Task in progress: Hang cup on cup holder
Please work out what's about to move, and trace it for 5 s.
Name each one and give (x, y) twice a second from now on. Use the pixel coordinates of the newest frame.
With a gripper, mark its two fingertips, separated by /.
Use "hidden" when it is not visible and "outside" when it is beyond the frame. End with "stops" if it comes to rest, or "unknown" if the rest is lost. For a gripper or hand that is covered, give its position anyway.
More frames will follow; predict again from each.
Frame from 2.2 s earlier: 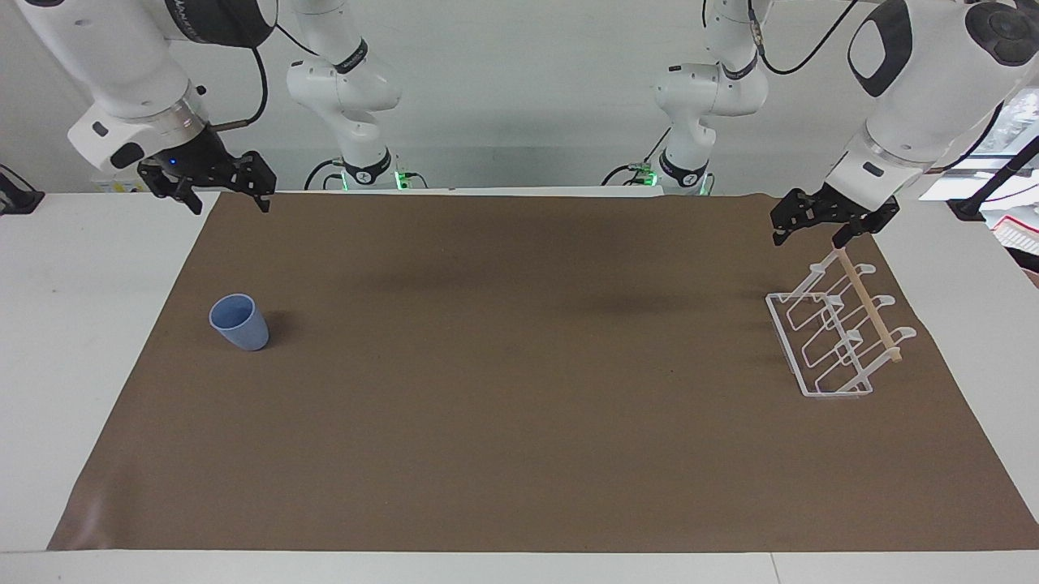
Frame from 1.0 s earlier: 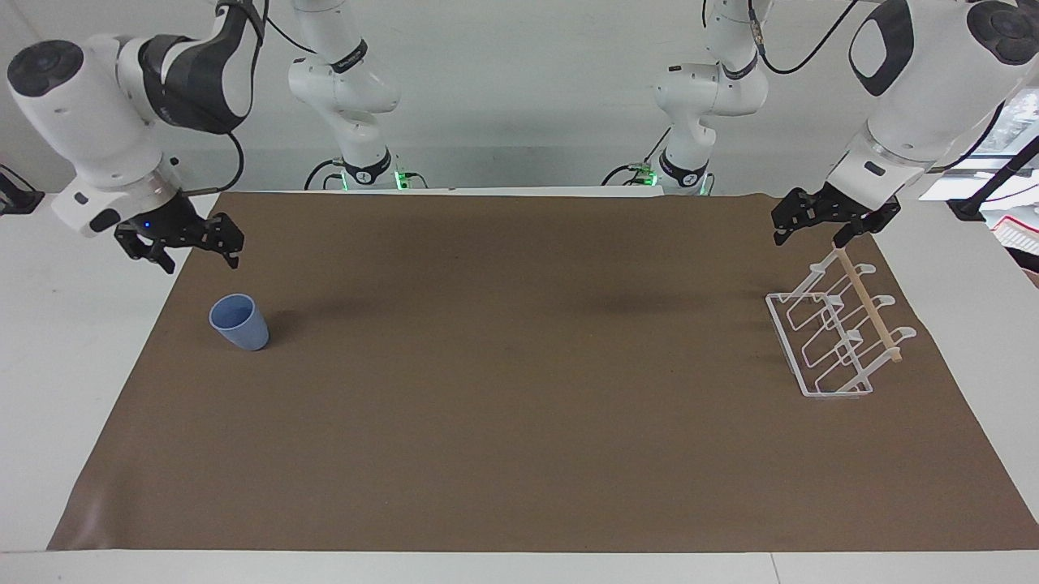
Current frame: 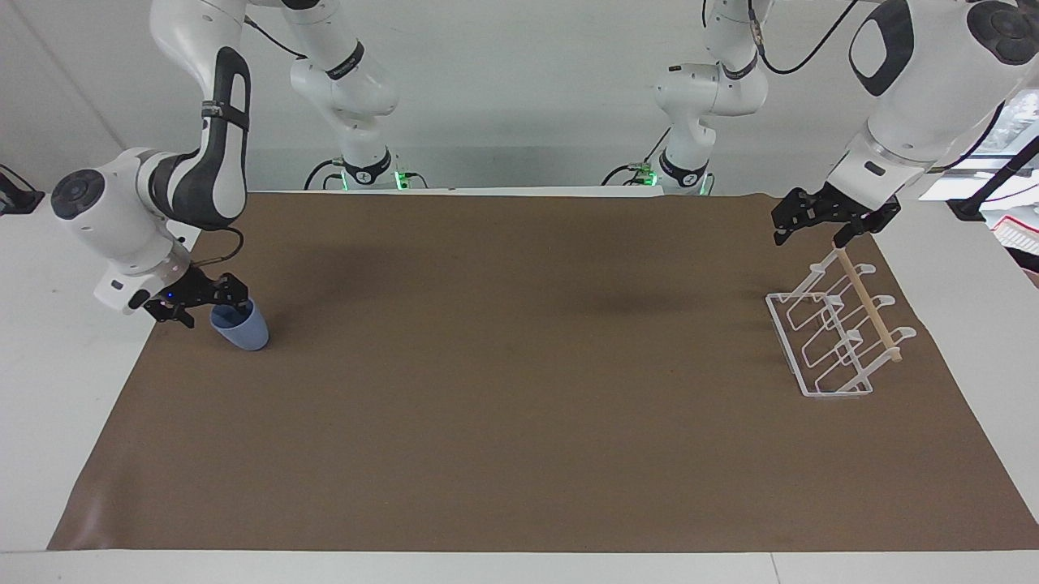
blue plastic cup: (239, 321) (239, 321) (246, 314) (332, 286) (424, 257) (517, 243) (563, 236) (576, 235) stops
robot's left gripper: (782, 236)/(838, 238) (782, 236)/(838, 238) (782, 236)/(838, 238) (782, 236)/(838, 238) (769, 232)/(822, 231) (685, 231)/(713, 207) (672, 227)/(694, 198) (672, 227)/(694, 198) (653, 228)/(670, 196) (601, 229)/(615, 196) (584, 245)/(586, 206)
robot's right gripper: (195, 324)/(243, 312) (213, 324)/(239, 317) (230, 320)/(232, 320) (287, 298)/(289, 296) (412, 269)/(413, 268) (507, 255)/(508, 254) (551, 246)/(552, 245) (564, 244)/(565, 243) stops

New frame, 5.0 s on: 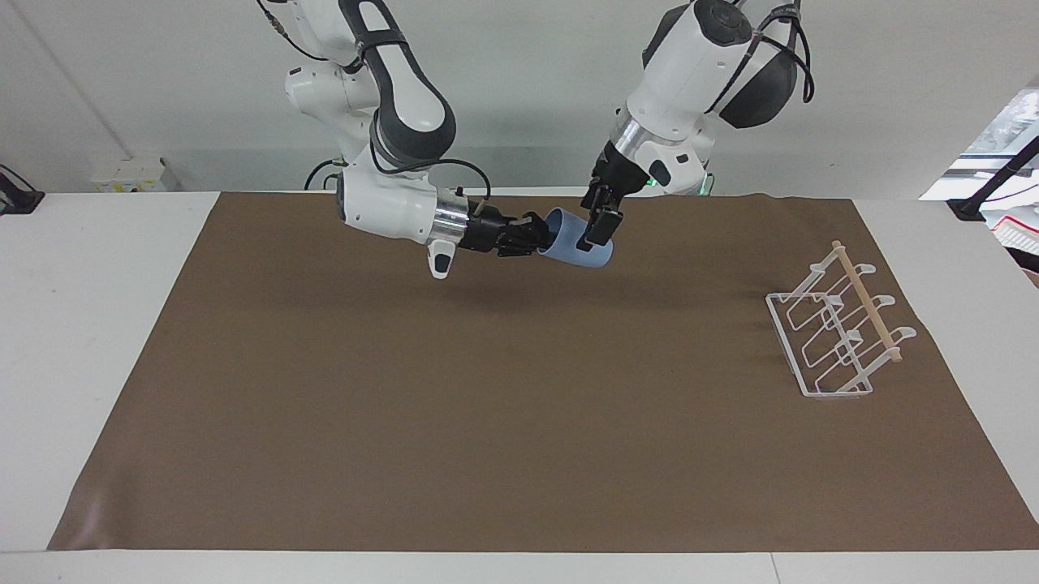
blue plastic cup: (576, 237) (572, 239) (569, 243) (573, 241) (573, 240) (576, 239) (649, 262) (746, 277) (843, 291) (867, 320) (867, 332)
robot's left gripper: (584, 244)/(586, 205) (581, 272)/(575, 232) (576, 275)/(568, 238) (582, 274)/(578, 237) (583, 274)/(580, 246) (584, 272)/(580, 244) (666, 287)/(659, 258) (786, 296)/(779, 266) (887, 301)/(883, 266) (914, 336)/(910, 300) (912, 345)/(908, 309)
robot's right gripper: (563, 246)/(564, 245) (561, 249)/(562, 248) (558, 252)/(560, 251) (561, 250)/(562, 249) (561, 248)/(562, 247) (548, 259)/(563, 249) (506, 301)/(532, 286) (424, 325)/(457, 311) (294, 319)/(346, 311) (201, 250)/(262, 248) (234, 214)/(297, 216)

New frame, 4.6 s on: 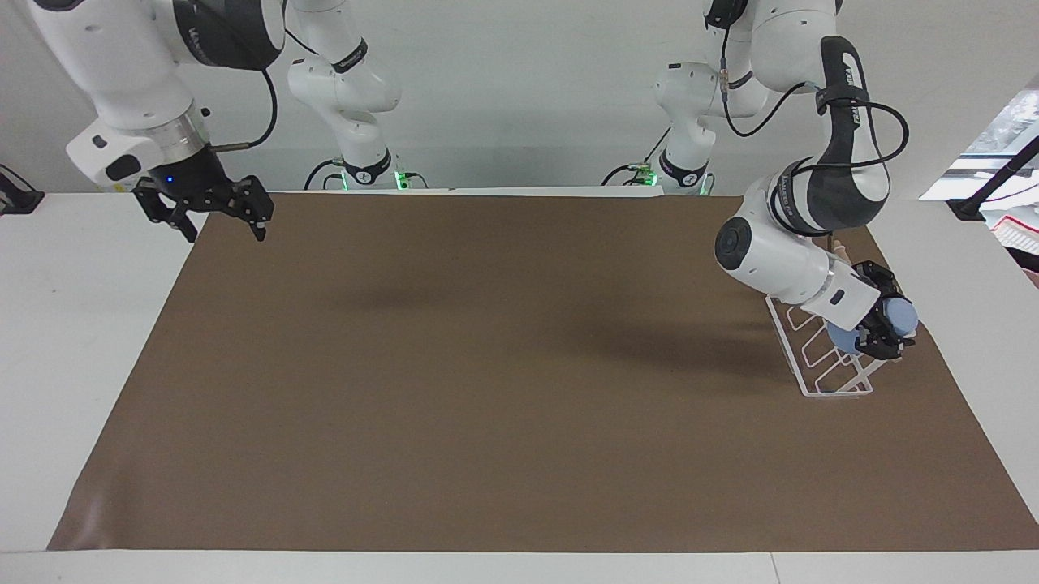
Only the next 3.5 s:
blue plastic cup: (870, 324) (866, 333) (840, 345) stops
robot's left gripper: (914, 339)/(910, 302) (909, 345)/(905, 310) (896, 352)/(890, 308) (926, 344)/(912, 295) (899, 313)/(902, 263) (820, 278)/(846, 242) (806, 232)/(852, 219) (826, 207)/(878, 202)
robot's right gripper: (197, 237)/(261, 236) (233, 214)/(295, 216) (223, 214)/(285, 218) (214, 208)/(274, 214) (193, 205)/(251, 211) stops

